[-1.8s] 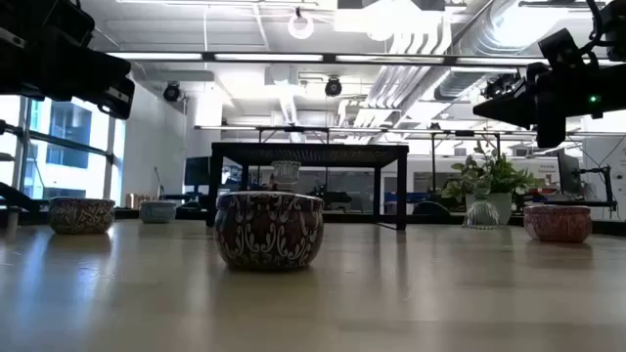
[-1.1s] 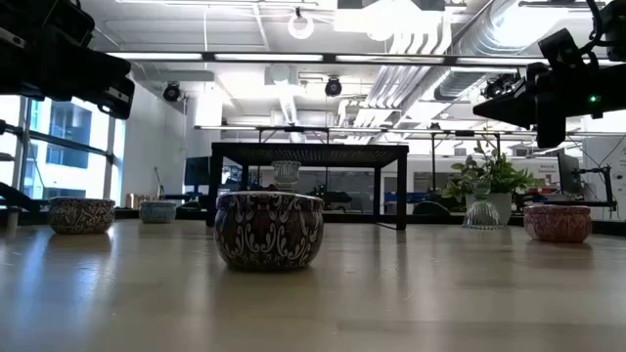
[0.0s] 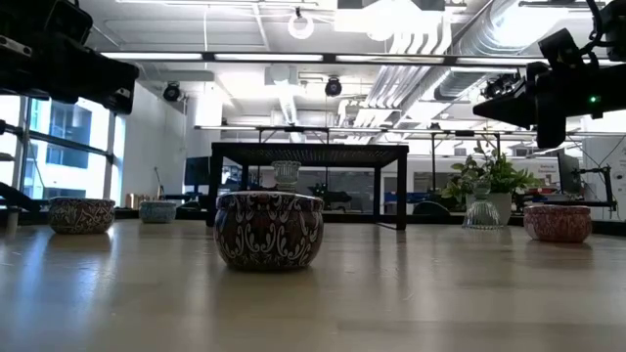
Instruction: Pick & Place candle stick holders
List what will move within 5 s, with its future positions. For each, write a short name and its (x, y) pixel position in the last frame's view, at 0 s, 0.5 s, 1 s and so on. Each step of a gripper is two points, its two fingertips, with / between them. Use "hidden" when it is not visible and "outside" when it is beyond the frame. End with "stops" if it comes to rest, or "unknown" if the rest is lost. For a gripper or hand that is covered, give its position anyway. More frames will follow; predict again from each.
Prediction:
robot's left gripper: (134, 76)/(134, 76) (147, 73)/(147, 73) (164, 88)/(163, 88) (166, 89)/(166, 89) (167, 83)/(167, 83) stops
robot's right gripper: (474, 112)/(474, 112) (475, 81)/(475, 81) (481, 49)/(481, 49) outside (443, 76)/(443, 76) (417, 83)/(417, 83) (451, 129)/(451, 129) (487, 165)/(487, 165) (422, 126)/(422, 126) (504, 155)/(504, 155) (508, 157)/(508, 157)

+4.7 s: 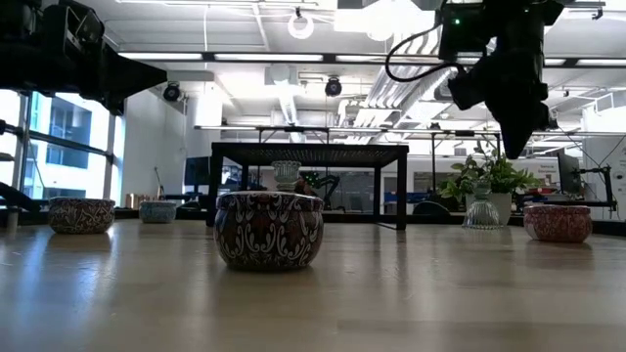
red patterned candle tin: (558, 223) (558, 223) (558, 223) (558, 223) (558, 223) (558, 223) (558, 223) (558, 223) (559, 223) (560, 224) (541, 198)
robot's right gripper: (510, 161)/(510, 161) (448, 141)/(448, 141) (392, 146)/(392, 146) (394, 125)/(394, 125) (471, 179)/(471, 179) (439, 171)/(439, 171) (410, 125)/(410, 125) (472, 159)/(473, 159) (514, 193)/(537, 196) (530, 220)/(563, 223) (548, 230)/(579, 233)

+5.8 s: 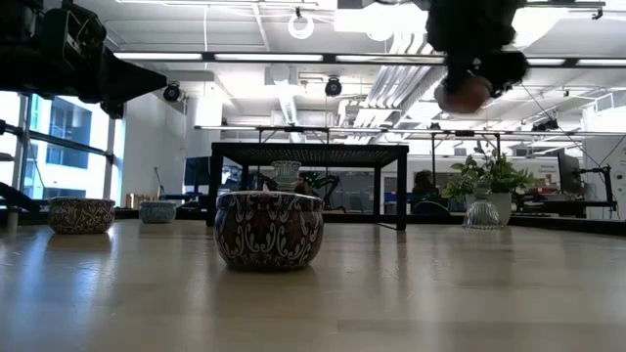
red patterned candle tin: (463, 95) (412, 119) (370, 141) (366, 148) (363, 149) stops
robot's left gripper: (166, 85)/(166, 85) (166, 85)/(166, 85) (166, 85)/(166, 85) (166, 85)/(166, 85) (166, 85)/(166, 85) (166, 85)/(166, 85) (166, 88)/(166, 88) (166, 91)/(166, 91) (168, 106)/(168, 106) (198, 126)/(198, 126) (169, 130)/(170, 129)
robot's right gripper: (449, 94)/(467, 111) (381, 111)/(389, 118) (364, 147)/(372, 150) (361, 155)/(369, 156) (356, 154)/(365, 156) (351, 141)/(358, 142) (315, 118)/(322, 120) (329, 94)/(329, 95) (376, 103)/(376, 103) (386, 118)/(386, 118) (386, 119)/(386, 119)

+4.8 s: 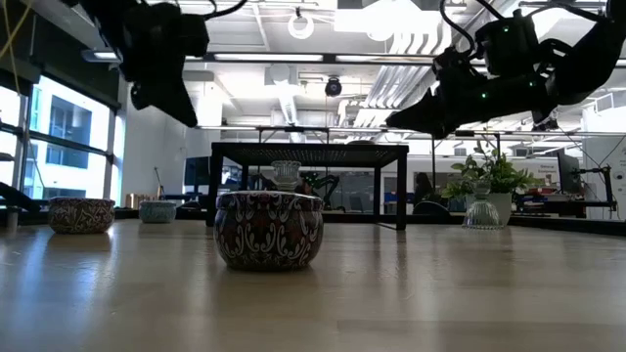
brown patterned candle tin: (81, 215) (81, 215) (81, 215) (82, 215) (82, 214) (98, 186) (197, 95) (246, 117) (296, 139) (318, 148) (320, 148)
robot's left gripper: (193, 123)/(193, 123) (107, 148)/(117, 142) (89, 168)/(115, 166) (62, 196)/(85, 203) (76, 210)/(100, 214) (79, 185)/(97, 187) (213, 89)/(231, 77) (295, 129)/(306, 124) (309, 145)/(321, 144) (306, 146)/(318, 145) (313, 149)/(326, 147)
robot's right gripper: (386, 121)/(386, 121) (386, 119)/(386, 119) (386, 117)/(386, 117) (386, 118)/(386, 118) (386, 118)/(386, 118) (391, 139)/(391, 139) (390, 136)/(390, 136) (388, 130)/(388, 130) (388, 131)/(388, 131) (390, 136)/(390, 136) (390, 137)/(390, 137)

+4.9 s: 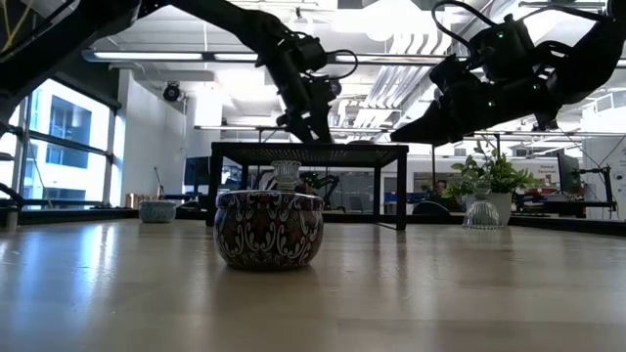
robot's left gripper: (313, 149)/(326, 146) (312, 150)/(327, 147) (312, 124)/(323, 121) (300, 110)/(301, 110) (256, 109)/(256, 109) (206, 137)/(206, 137) (177, 160)/(177, 160) (165, 177)/(172, 176) (149, 191)/(175, 192) (143, 208)/(168, 212) (144, 202)/(162, 206)
robot's right gripper: (390, 137)/(390, 137) (390, 137)/(390, 137) (390, 137)/(390, 137) (391, 140)/(391, 140) (392, 143)/(392, 143) (386, 124)/(386, 125) (387, 130)/(387, 130) (388, 134)/(388, 134) (389, 136)/(389, 136) (390, 139)/(390, 139) (392, 146)/(392, 146)

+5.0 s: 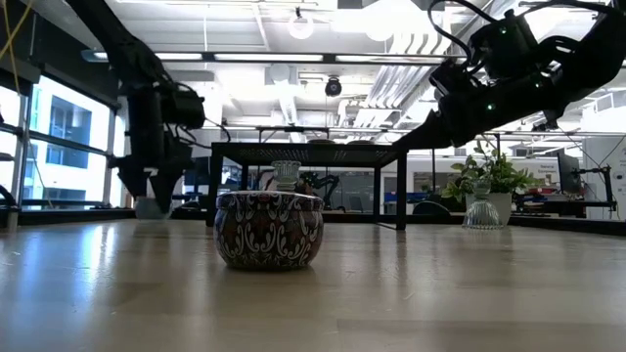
light blue patterned candle tin: (154, 207) (221, 135) (257, 115) (271, 130) (285, 146) (294, 143) stops
robot's left gripper: (144, 202)/(162, 206) (213, 116)/(229, 114) (274, 129)/(287, 125) (277, 144)/(290, 142) (280, 149)/(293, 147) (289, 147)/(302, 144) (279, 149)/(292, 148) (287, 147)/(300, 146) (286, 148)/(299, 146) (286, 149)/(301, 146) (272, 123)/(285, 122)

